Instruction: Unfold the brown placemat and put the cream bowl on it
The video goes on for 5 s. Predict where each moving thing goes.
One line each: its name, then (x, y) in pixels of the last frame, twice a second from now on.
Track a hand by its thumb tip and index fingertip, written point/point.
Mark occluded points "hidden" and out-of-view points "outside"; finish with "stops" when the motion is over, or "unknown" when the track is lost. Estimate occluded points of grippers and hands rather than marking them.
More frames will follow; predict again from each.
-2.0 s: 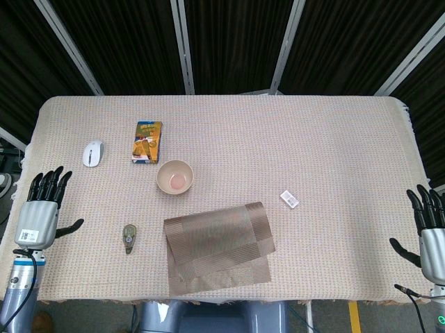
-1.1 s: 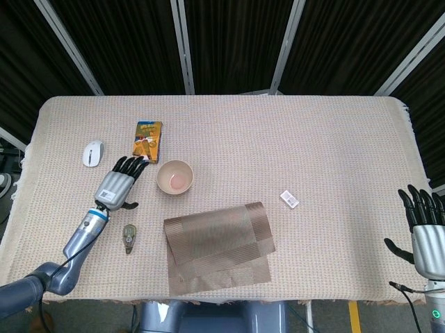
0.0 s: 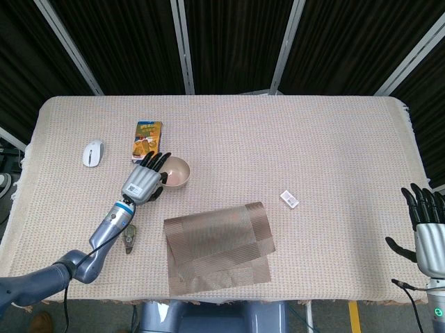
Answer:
cream bowl: (172, 173) (122, 178) (96, 198) (98, 195) stops
left robot hand: (162, 188)/(165, 177) (113, 195)/(115, 183) (101, 217)/(106, 173) (145, 252)/(160, 221) (170, 276)/(188, 257) (175, 280)/(192, 263) (181, 282)/(196, 267) (184, 279)/(196, 267) (186, 276)/(197, 268) (189, 273)/(195, 269) (189, 270)/(194, 267)

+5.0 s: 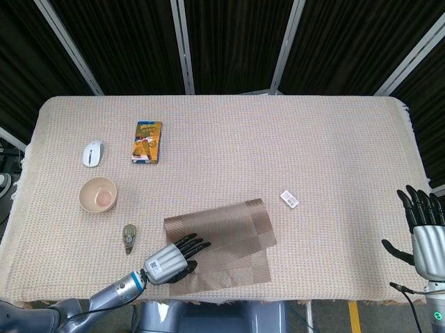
brown placemat: (219, 247) (217, 246) (216, 239) (214, 232) (213, 221) stops
left robot hand: (189, 270)/(194, 267) (192, 243)/(197, 237) (186, 191)/(190, 185) (156, 174)/(158, 161) (127, 184)/(124, 137) (79, 216)/(70, 165) (60, 227)/(46, 175) (57, 227)/(41, 174) (60, 227)/(46, 175) stops
right robot hand: (382, 241)/(398, 191) (382, 241)/(396, 191) (383, 239)/(398, 189) (381, 240)/(394, 190) (374, 244)/(383, 194) (345, 258)/(335, 209) (299, 274)/(269, 238) (278, 284)/(243, 258) (270, 284)/(236, 259) (262, 282)/(227, 257) (250, 268)/(232, 255)

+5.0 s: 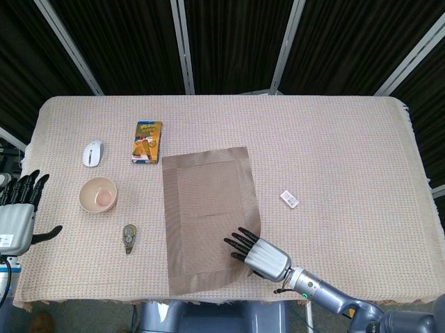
brown placemat: (213, 220) (216, 222) (226, 221) (238, 210) (254, 191) stops
left robot hand: (61, 227)/(49, 175) (62, 228)/(49, 176) (62, 226)/(49, 174) (61, 225)/(49, 174) (60, 225)/(48, 175) (77, 222)/(70, 172) (127, 221)/(135, 178) (165, 220)/(178, 190) (177, 220)/(189, 197) (184, 222)/(196, 202) (189, 221)/(198, 206)
right robot hand: (250, 268)/(232, 255) (259, 266)/(248, 257) (278, 245)/(271, 238) (284, 210)/(280, 205) (294, 177)/(286, 170) (332, 185)/(314, 147) (359, 221)/(370, 173) (368, 233)/(385, 185) stops

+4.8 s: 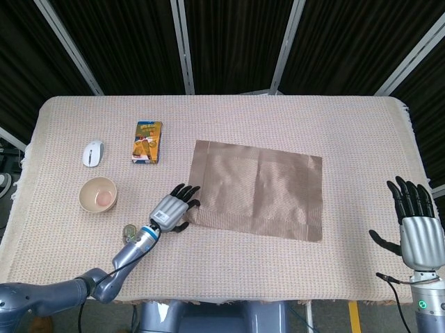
brown placemat: (254, 191) (254, 192) (253, 195) (245, 208) (227, 226) (220, 231) (215, 234) (211, 236) stops
left robot hand: (188, 223)/(199, 205) (191, 220)/(198, 209) (195, 225)/(199, 219) (194, 246)/(199, 242) (177, 266)/(182, 262) (165, 267)/(170, 262) (157, 268)/(162, 264) (146, 276)/(162, 259) (123, 263)/(149, 226) (92, 223)/(102, 186) (88, 215)/(92, 197)
right robot hand: (370, 231)/(387, 182) (370, 231)/(388, 181) (369, 231)/(387, 182) (366, 233)/(382, 184) (364, 234)/(379, 185) (362, 235)/(376, 187) (361, 236)/(377, 187) (361, 236)/(377, 188) (360, 238)/(375, 189) (357, 239)/(370, 190) (357, 239)/(369, 190)

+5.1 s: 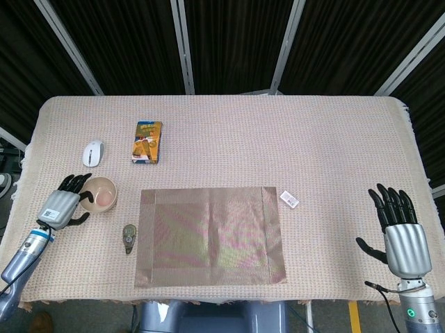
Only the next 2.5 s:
cream bowl: (98, 195) (99, 191) (150, 198) (196, 223) (203, 232) (203, 234)
left robot hand: (88, 214)/(92, 200) (90, 207)/(92, 202) (137, 216)/(140, 209) (181, 237)/(186, 230) (176, 242)/(196, 211) (99, 235)/(96, 189)
right robot hand: (357, 239)/(369, 190) (357, 239)/(371, 190) (356, 239)/(369, 190) (362, 238)/(377, 189) stops

